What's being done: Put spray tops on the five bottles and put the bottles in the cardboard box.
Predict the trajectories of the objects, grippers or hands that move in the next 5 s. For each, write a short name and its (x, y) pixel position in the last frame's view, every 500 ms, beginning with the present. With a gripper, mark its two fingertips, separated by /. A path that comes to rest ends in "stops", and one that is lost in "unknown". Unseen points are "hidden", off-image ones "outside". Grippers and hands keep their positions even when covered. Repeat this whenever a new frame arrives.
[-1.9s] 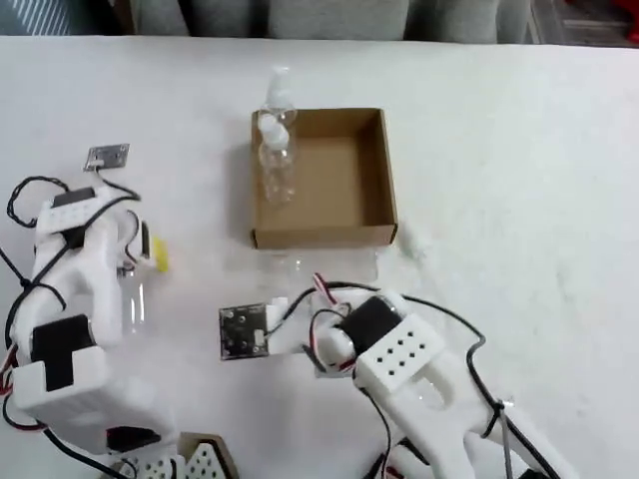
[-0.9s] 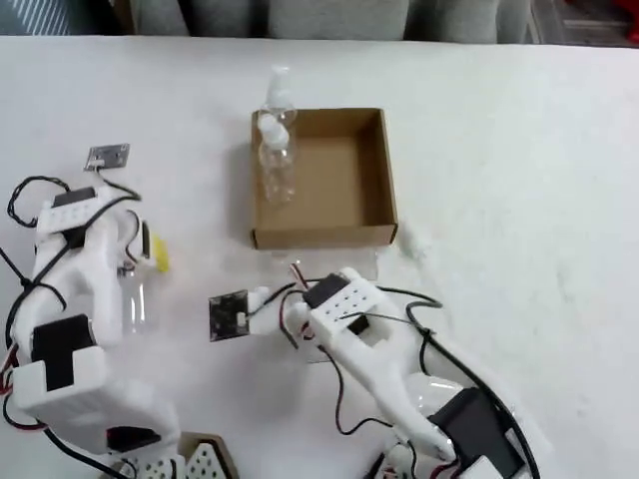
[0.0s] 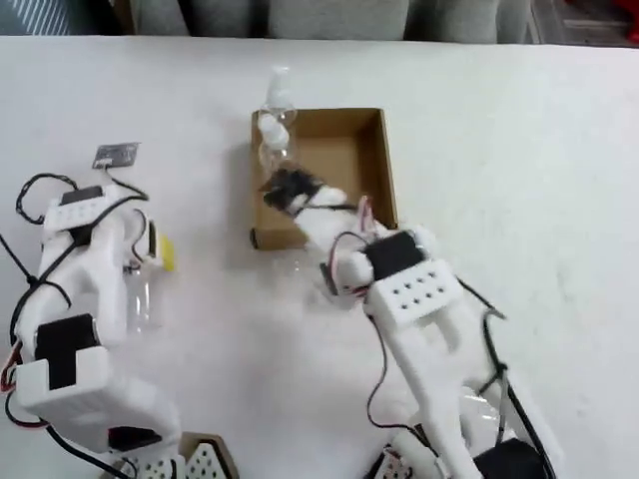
clear plastic bottle: (143, 285) (155, 284) (180, 249) (204, 204) (231, 218) (252, 230) (252, 231) (251, 232) stops
white spray top: hidden hidden hidden (385, 165) (337, 152) (295, 144) (281, 153) (268, 162) (256, 172) (253, 184) (251, 196)
left gripper: (124, 259)/(168, 255) (138, 258)/(182, 255) (166, 221)/(213, 223) (192, 175)/(244, 186) (220, 192)/(272, 204) (242, 207)/(296, 219) stops
right gripper: (332, 283)/(343, 269) (373, 271)/(390, 264) (374, 234)/(395, 228) (371, 170)/(399, 164) (308, 156)/(358, 145) (255, 147)/(322, 131) (247, 156)/(305, 139) (240, 165)/(287, 147) (233, 175)/(272, 156) (232, 190)/(267, 170) (230, 195)/(267, 171)

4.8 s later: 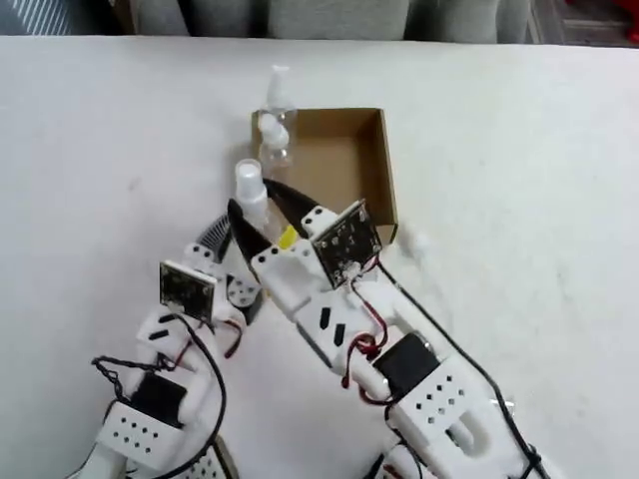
clear plastic bottle: (252, 237) (251, 236) (250, 236) (249, 237) (250, 236) (251, 236) (241, 223) (237, 175) (257, 139) (265, 158) (264, 172)
white spray top: (252, 192) (251, 202) (249, 206) (247, 204) (251, 196) (249, 200) (233, 198) (222, 153) (246, 106) (254, 134) (256, 145)
left gripper: (238, 209)/(294, 224) (238, 209)/(296, 222) (236, 210)/(295, 223) (234, 211)/(292, 225) (236, 209)/(294, 224) (237, 208)/(295, 223) (213, 202)/(284, 202) (199, 155)/(278, 148) (227, 106)/(297, 111) (239, 132)/(296, 139) (242, 145)/(298, 150)
right gripper: (231, 199)/(264, 179) (229, 189)/(271, 159) (225, 195)/(258, 170) (218, 211)/(230, 201) (230, 201)/(239, 196) (308, 207)/(316, 202) (400, 224)/(408, 224) (447, 235)/(454, 238) (453, 237)/(460, 241) stops

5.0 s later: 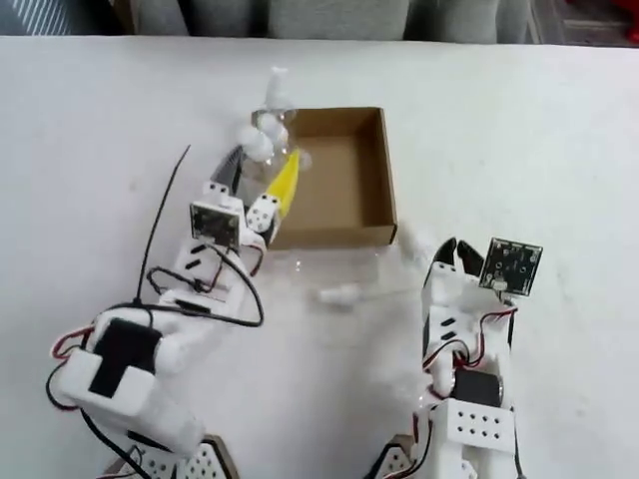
clear plastic bottle: (264, 172) (269, 178) (275, 185) (276, 187) (277, 188) (278, 194) (278, 200) stops
white spray top: (256, 145) (264, 150) (272, 156) (274, 159) (275, 160) (276, 167) (276, 174) (277, 179) stops
left gripper: (242, 145)/(298, 150) (250, 152)/(305, 157) (258, 159)/(312, 165) (261, 164)/(312, 173) (262, 166)/(314, 177) (263, 171)/(318, 185) (263, 176)/(323, 193) (260, 184)/(323, 205) (252, 199)/(315, 220) (243, 210)/(263, 219) (181, 242)/(192, 245)
right gripper: (453, 237)/(460, 241) (453, 237)/(460, 241) (453, 237)/(460, 241) (453, 237)/(460, 241) (453, 237)/(460, 241) (453, 237)/(460, 241) (453, 237)/(460, 241) (453, 237)/(460, 241) (453, 237)/(460, 241) (458, 238)/(465, 241) (472, 250)/(480, 253)

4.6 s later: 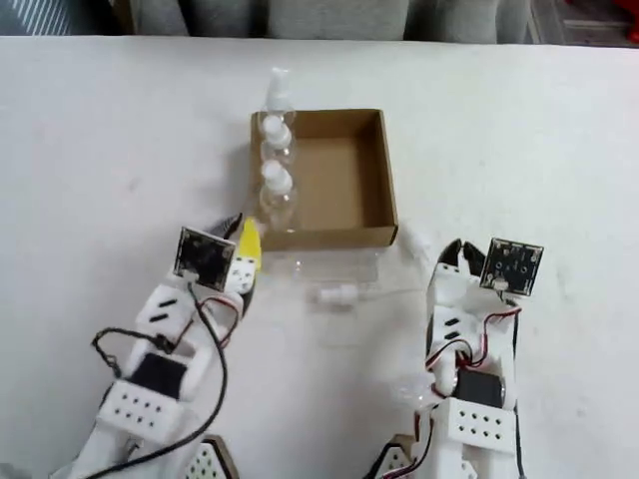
left gripper: (242, 213)/(251, 218) (166, 249)/(178, 251) (163, 259)/(175, 261) (161, 268)/(173, 270) stops
right gripper: (459, 238)/(466, 242) (475, 253)/(483, 256) (411, 287)/(418, 282) (347, 321)/(352, 307) (321, 338)/(324, 313) (320, 344)/(322, 307) (320, 330)/(321, 287) (321, 303)/(321, 257) (321, 295)/(319, 253) (319, 290)/(316, 251) (320, 295)/(314, 258)

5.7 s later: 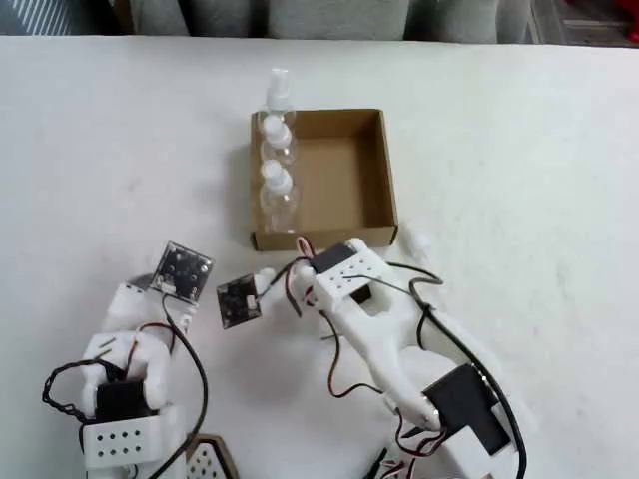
left gripper: (163, 271)/(175, 274) (163, 271)/(175, 274) (178, 271)/(188, 276) (211, 266)/(221, 273) (248, 267)/(259, 280) (300, 297)/(316, 331) (333, 316)/(349, 359) (328, 320)/(337, 346) (297, 315)/(304, 326) (250, 292)/(260, 301) (204, 269)/(216, 276)
right gripper: (321, 302)/(312, 267) (341, 298)/(347, 263) (435, 319)/(469, 308) (443, 330)/(479, 326) (449, 338)/(487, 340) stops

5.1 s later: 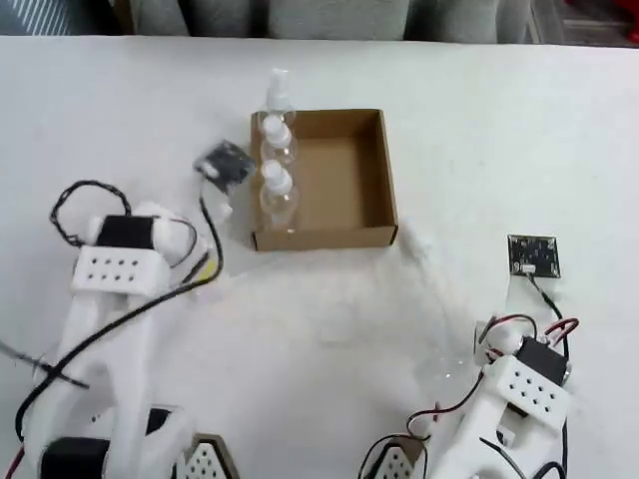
left gripper: (195, 264)/(208, 271) (217, 274)/(232, 276) (230, 284)/(244, 283) (231, 293)/(244, 291) (195, 296)/(209, 293) (160, 299)/(174, 296) (150, 312)/(193, 294) (150, 320)/(213, 288) (162, 308)/(207, 284) (184, 295)/(200, 293) (194, 297)/(208, 303)

